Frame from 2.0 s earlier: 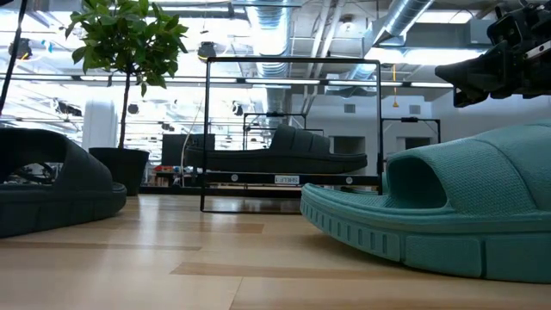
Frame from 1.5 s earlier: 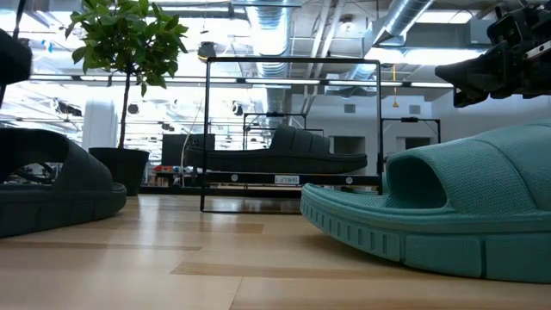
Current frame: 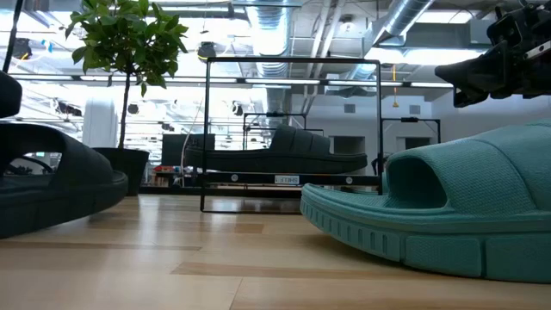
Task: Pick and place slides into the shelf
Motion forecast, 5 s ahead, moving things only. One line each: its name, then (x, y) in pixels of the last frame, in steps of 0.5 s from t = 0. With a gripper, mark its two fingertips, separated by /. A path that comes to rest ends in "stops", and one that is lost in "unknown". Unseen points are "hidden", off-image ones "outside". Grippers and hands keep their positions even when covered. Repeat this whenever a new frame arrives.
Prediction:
black slide sandal: (45, 182) (45, 182) (45, 182) (45, 179) (43, 180) (43, 178) (41, 165) (32, 150) (26, 140) (30, 127) (68, 94)

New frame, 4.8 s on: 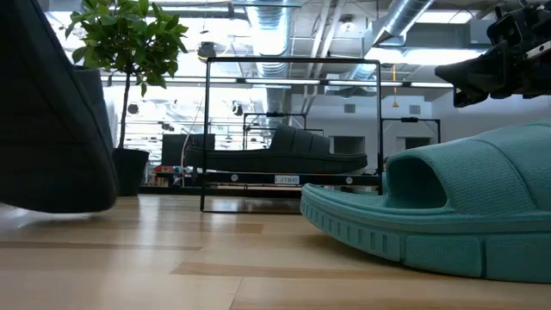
black slide sandal: (36, 112) (116, 66) (197, 20) (214, 10) (116, 97) (67, 157) (57, 171) (47, 185) stops

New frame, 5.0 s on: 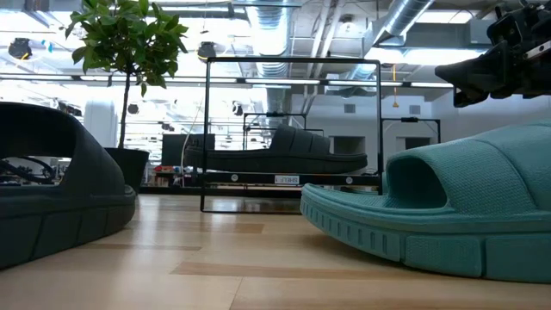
black slide sandal: (45, 188) (45, 188) (45, 186) (45, 185) (45, 178) (45, 173) (45, 167) (47, 168) (51, 176) (50, 180) (33, 166)

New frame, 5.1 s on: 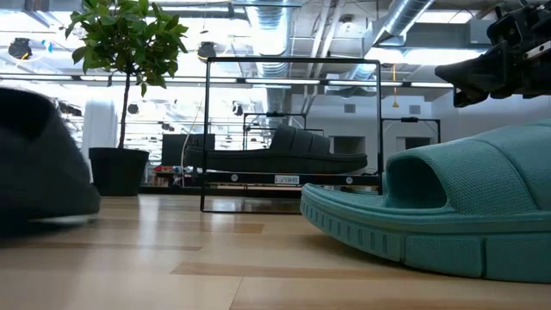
black slide sandal: (30, 164) (36, 90) hidden hidden hidden (305, 3) (288, 10) (296, 31) (303, 52) (287, 85) (294, 102)
robot's left gripper: outside outside outside outside outside outside outside outside (266, 15)/(266, 15) (258, 56)/(258, 56) (261, 68)/(261, 68)

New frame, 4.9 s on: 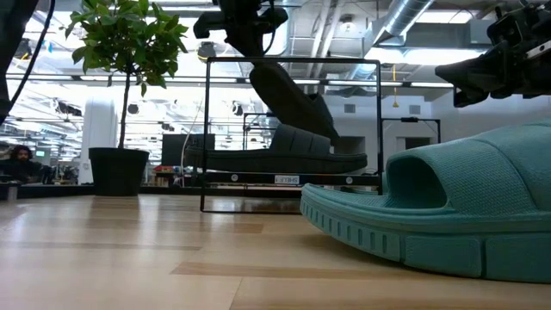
black slide sandal: (294, 102) (294, 102) (282, 101) (291, 99) (294, 91) (290, 68) (277, 88) (278, 122) (275, 141) stops
robot's left gripper: (261, 68)/(261, 68) (261, 68)/(261, 68) (252, 64)/(252, 64) (254, 57)/(254, 57) (257, 55)/(257, 55) (246, 11)/(246, 11) (233, 42)/(233, 42) (230, 94)/(230, 94) (222, 118)/(222, 118) (221, 116)/(221, 116) (217, 117)/(217, 117)

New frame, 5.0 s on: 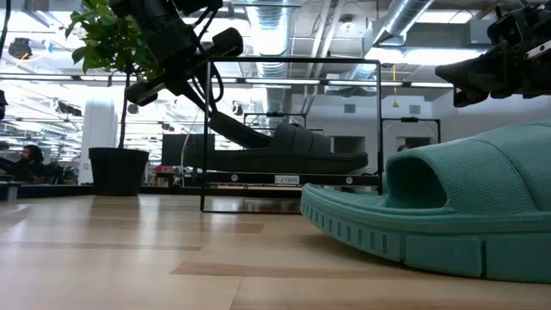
black slide sandal: (272, 140) (267, 143) (263, 145) stops
robot's left gripper: (217, 117)/(217, 117) (212, 120)/(212, 120) (200, 126)/(200, 126) (202, 126)/(191, 130) (209, 125)/(189, 133) (212, 120)/(194, 128) (211, 121)/(208, 122) (200, 123)/(200, 123) (173, 79)/(173, 79) (146, 121)/(146, 121) (177, 138)/(177, 138)

